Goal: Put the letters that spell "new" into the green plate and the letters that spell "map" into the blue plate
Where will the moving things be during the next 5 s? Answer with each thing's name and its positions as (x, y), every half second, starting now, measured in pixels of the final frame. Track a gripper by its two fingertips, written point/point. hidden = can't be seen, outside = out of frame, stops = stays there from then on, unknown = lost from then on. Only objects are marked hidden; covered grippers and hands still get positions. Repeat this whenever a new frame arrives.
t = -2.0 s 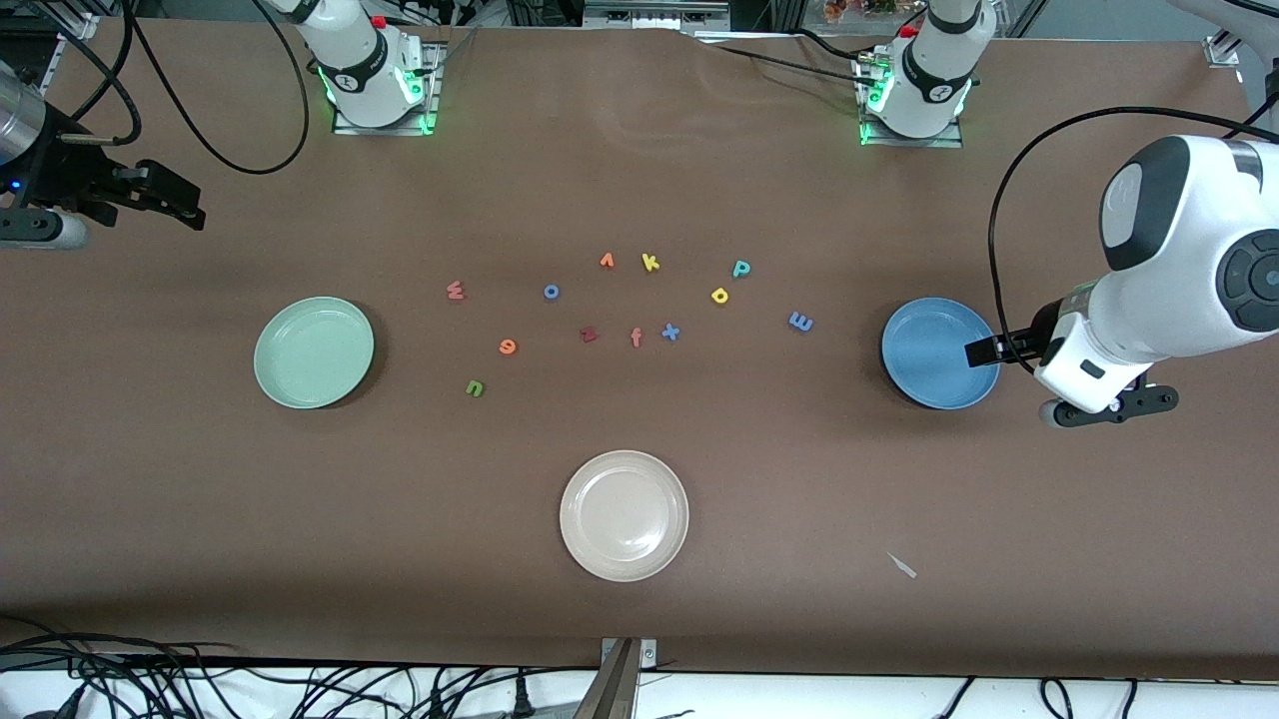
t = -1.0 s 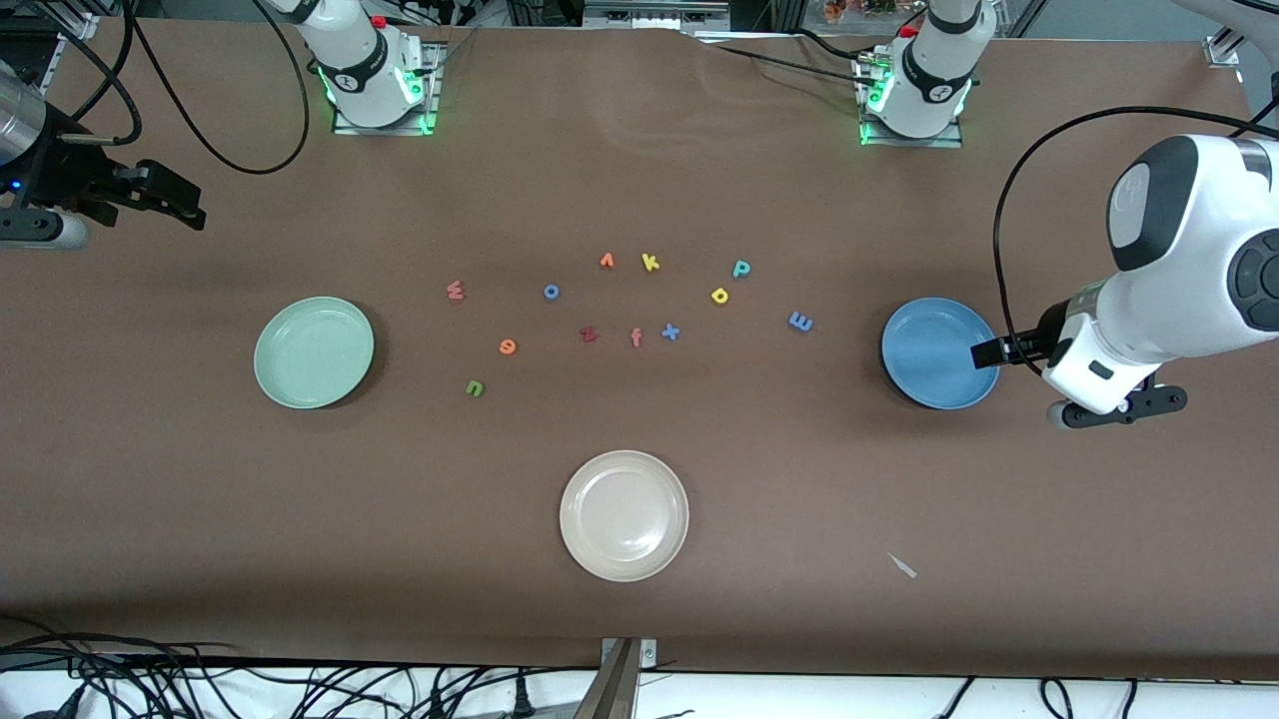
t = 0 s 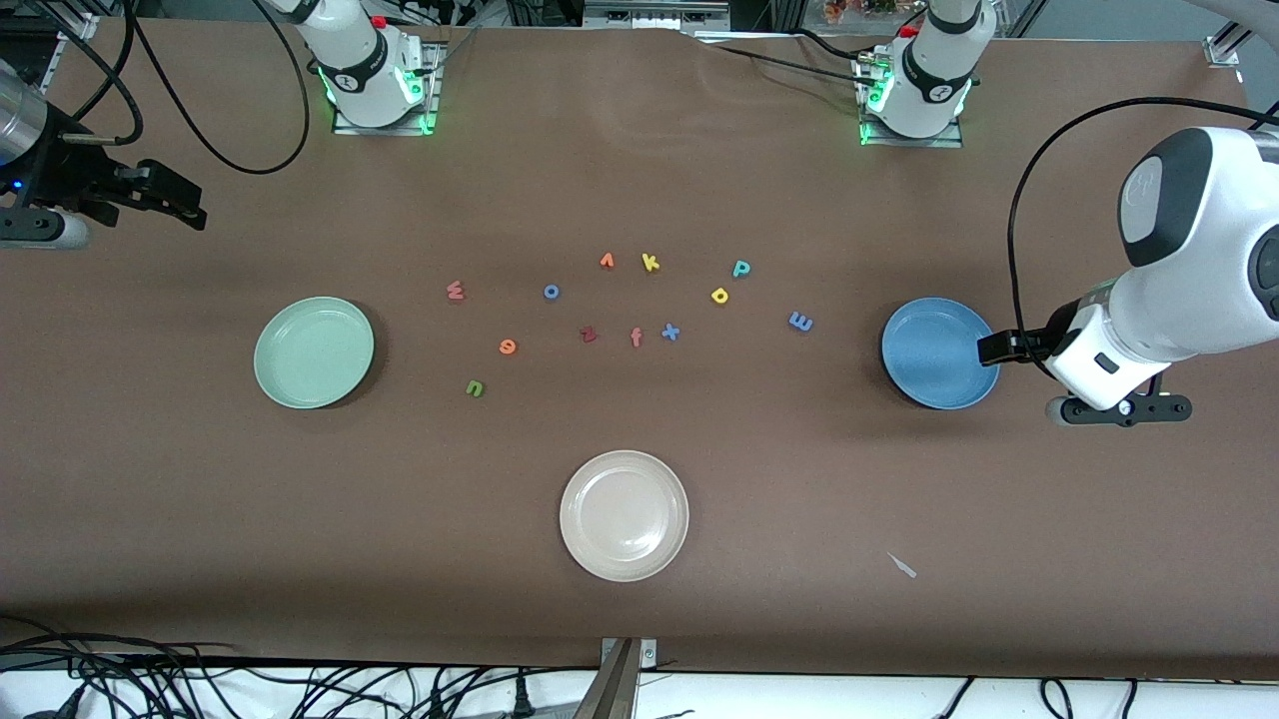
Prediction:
robot's left gripper: (985, 358)/(1055, 355) (987, 358)/(1057, 357) (987, 359)/(1057, 358) (987, 359)/(1057, 358) (987, 359)/(1057, 358) (987, 359)/(1057, 358) (987, 359)/(1057, 358) (985, 360)/(1055, 359) (984, 360)/(1053, 359) (953, 364)/(1020, 356) (882, 364)/(936, 336)
robot's right gripper: (121, 220)/(199, 222) (121, 220)/(199, 222) (121, 220)/(199, 222) (121, 220)/(199, 222) (121, 220)/(199, 222) (121, 220)/(199, 222) (121, 220)/(199, 222) (121, 220)/(199, 222) (121, 220)/(199, 222) (122, 220)/(200, 222) (159, 240)/(233, 241)

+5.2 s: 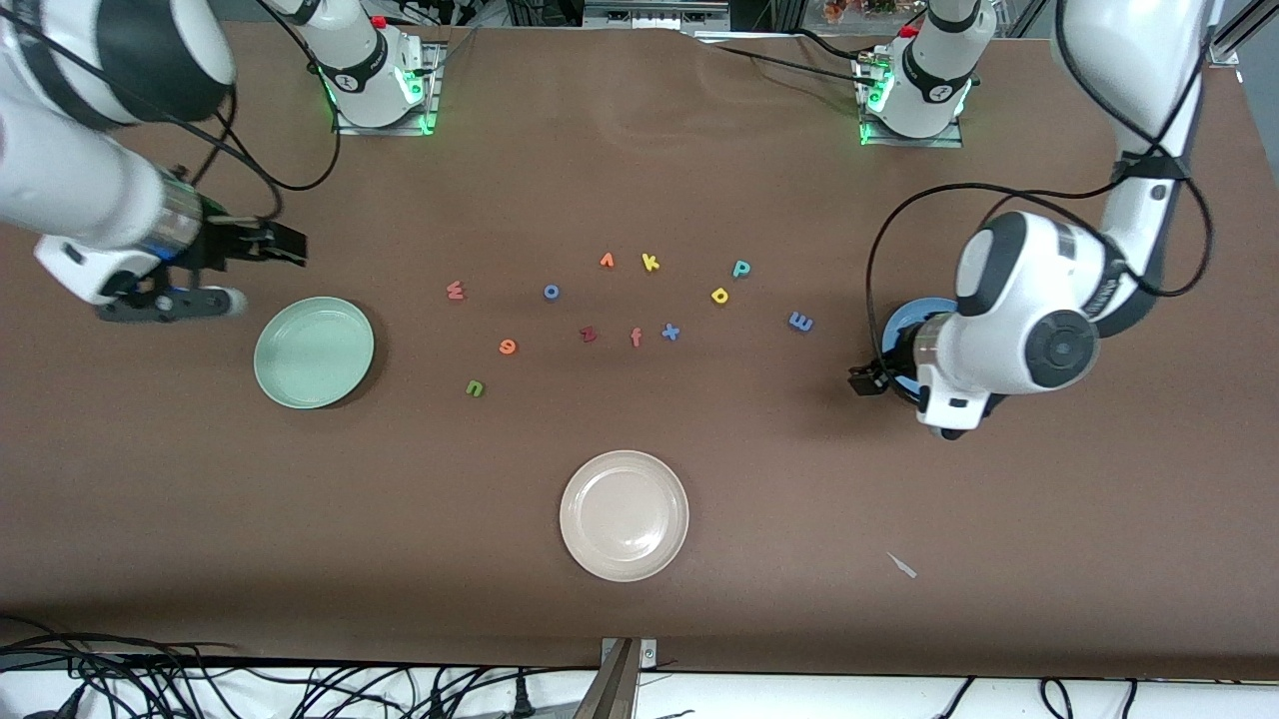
red letter w: (456, 290) (456, 290) (456, 290) (456, 290) (456, 290) (456, 290) (456, 290) (456, 290) (427, 297) (373, 326) (347, 347)
blue letter m: (799, 322) (799, 322) (799, 322) (799, 322) (799, 322) (805, 324) (811, 326) (870, 340) (931, 355) stops
robot's left gripper: (856, 372)/(901, 336) (802, 359)/(834, 320) (789, 343)/(813, 308) (783, 335)/(803, 305) (784, 334)/(803, 307) (787, 330)/(797, 315) (791, 330)/(800, 318) (858, 336)/(870, 325) (949, 350)/(963, 342) (932, 359)/(961, 345) (850, 329)/(901, 310)
robot's right gripper: (222, 262)/(293, 258) (314, 295)/(378, 292) (373, 292)/(430, 290) (397, 297)/(450, 294) (428, 303)/(475, 299) (443, 298)/(481, 294) (448, 295)/(475, 291) (453, 294)/(468, 291) (425, 302)/(439, 298) (343, 327)/(359, 326) (313, 350)/(339, 349)

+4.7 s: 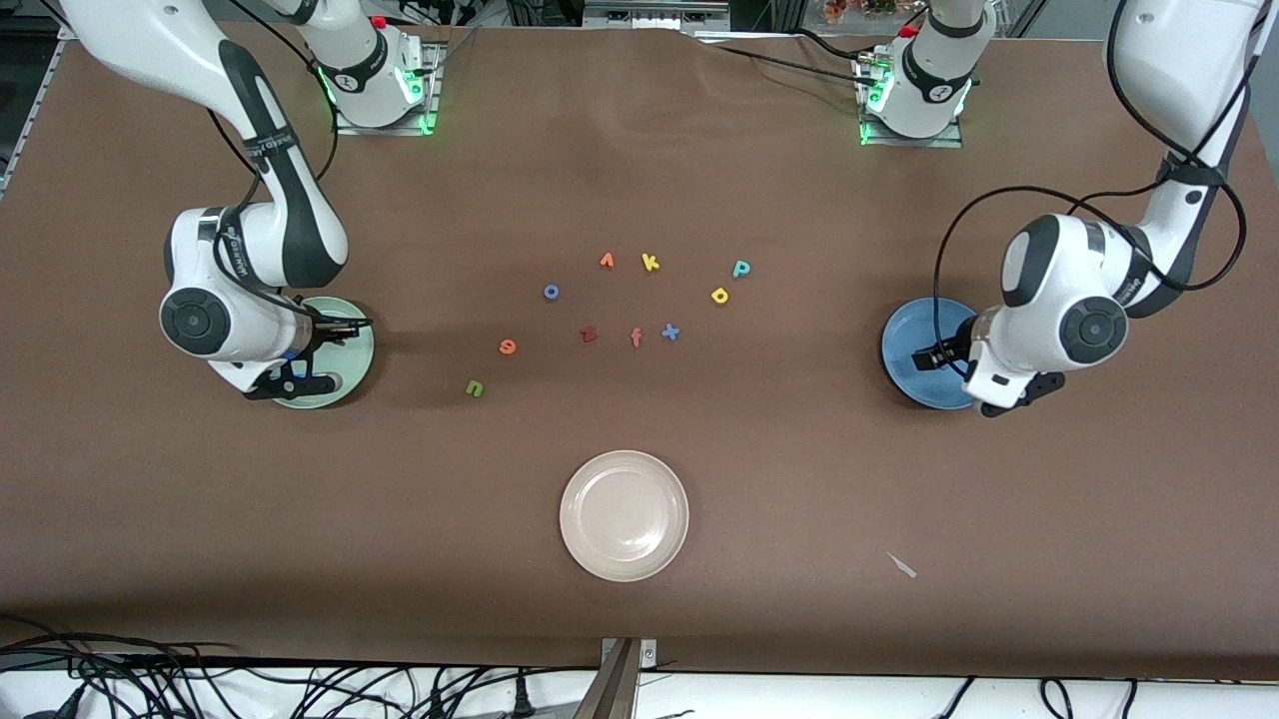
green letter n: (476, 387) (476, 387) (476, 387) (476, 387) (476, 387) (476, 387) (476, 387) (458, 389) (393, 365) (343, 344) (331, 344)
robot's left gripper: (918, 355)/(962, 336) (798, 301)/(848, 286) (740, 258)/(787, 249) (731, 258)/(776, 251) (730, 274)/(775, 267) (730, 277)/(766, 271) (734, 279)/(755, 275) (742, 278)/(747, 277) (742, 279)/(747, 277) (753, 306)/(758, 305) (817, 349)/(823, 347)
robot's right gripper: (332, 336)/(348, 335) (299, 354)/(341, 355) (361, 364)/(411, 381) (447, 374)/(486, 404) (456, 375)/(493, 406) (465, 380)/(492, 403) (478, 389)/(490, 398) (446, 381)/(458, 388) (368, 358)/(382, 362) (330, 343)/(343, 345) (315, 338)/(346, 340)

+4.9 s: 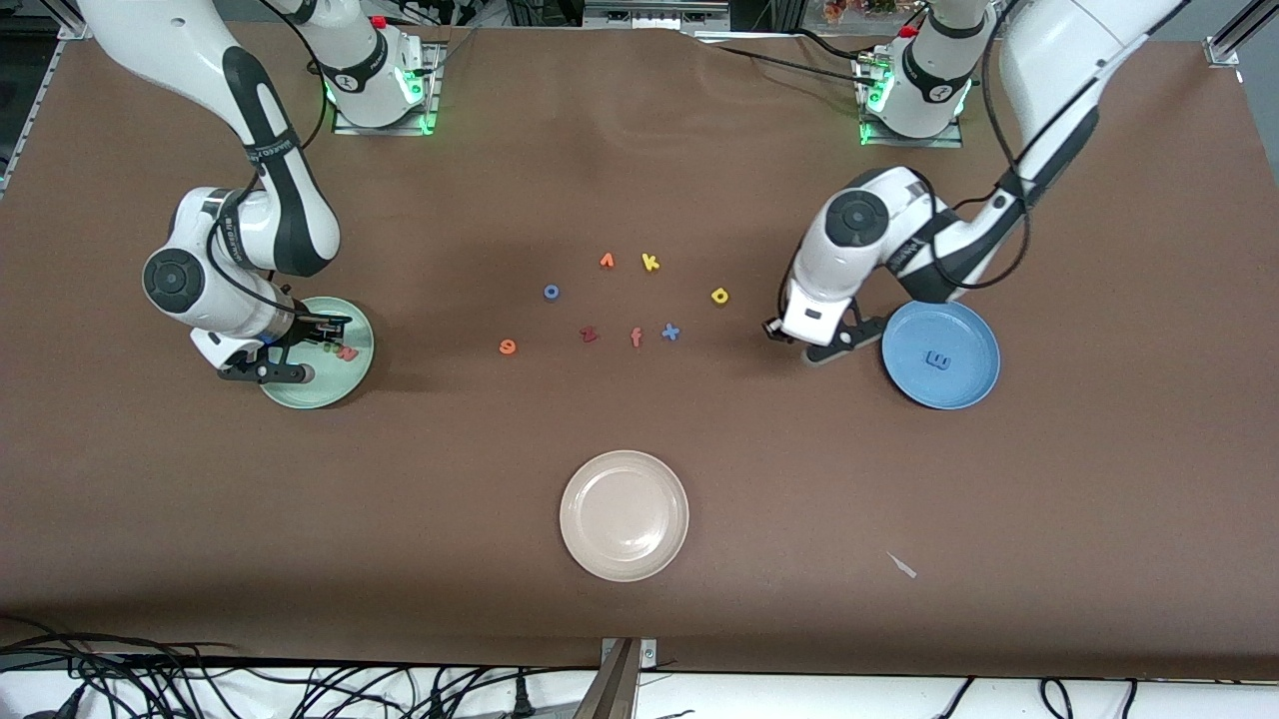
orange letter e: (508, 346) (508, 346) (508, 346) (508, 346) (508, 346) (506, 346) (504, 346) (427, 347) (334, 350) (302, 352) (302, 352)
robot's left gripper: (789, 338)/(794, 335) (902, 364)/(908, 362) (919, 362)/(932, 358) (856, 362)/(905, 347) (754, 319)/(804, 303) (714, 306)/(760, 291) (705, 302)/(745, 289) (707, 306)/(740, 292) (705, 304)/(735, 290) (705, 301)/(729, 290) (709, 298)/(724, 291)
robot's right gripper: (321, 340)/(341, 341) (334, 334)/(384, 344) (433, 332)/(477, 353) (477, 333)/(516, 360) (491, 331)/(529, 355) (505, 341)/(525, 354) (506, 342)/(518, 350) (416, 340)/(432, 345) (308, 332)/(324, 335) (277, 328)/(328, 336) (273, 304)/(333, 309)

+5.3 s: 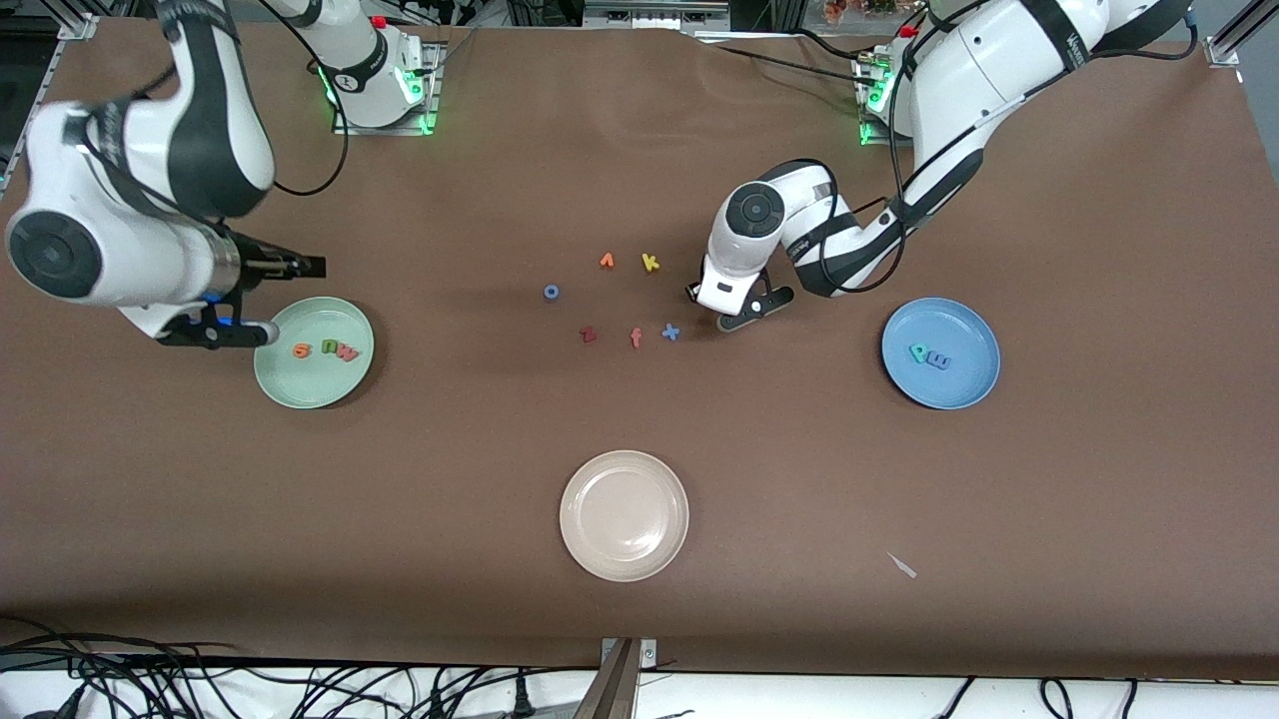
robot's left gripper: (710, 298)/(723, 292) (782, 339)/(795, 331) (897, 366)/(912, 359) (952, 351)/(968, 346) (946, 356)/(983, 344) (997, 392)/(1058, 374) (1037, 394)/(1108, 388) (1087, 371)/(1160, 371) (1079, 391)/(1151, 391) (1087, 399)/(1162, 398) (1057, 395)/(1130, 396)
robot's right gripper: (255, 266)/(318, 268) (212, 231)/(281, 226) (206, 229)/(276, 223) (191, 236)/(266, 228) (162, 243)/(241, 237) (134, 262)/(213, 261) stops

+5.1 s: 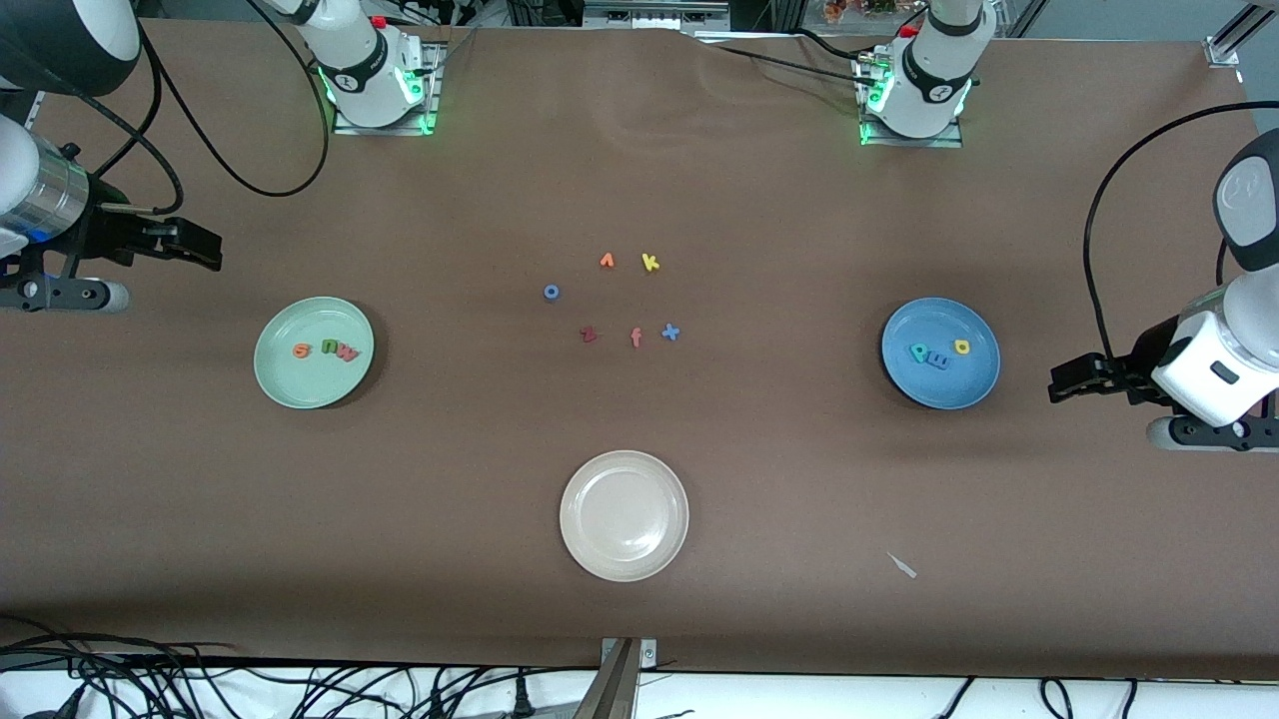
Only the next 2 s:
robot's left gripper: (1053, 394)/(1126, 396) (1053, 391)/(1126, 396) (1049, 385)/(1121, 391) (1042, 362)/(1114, 368) (1043, 358)/(1117, 365)

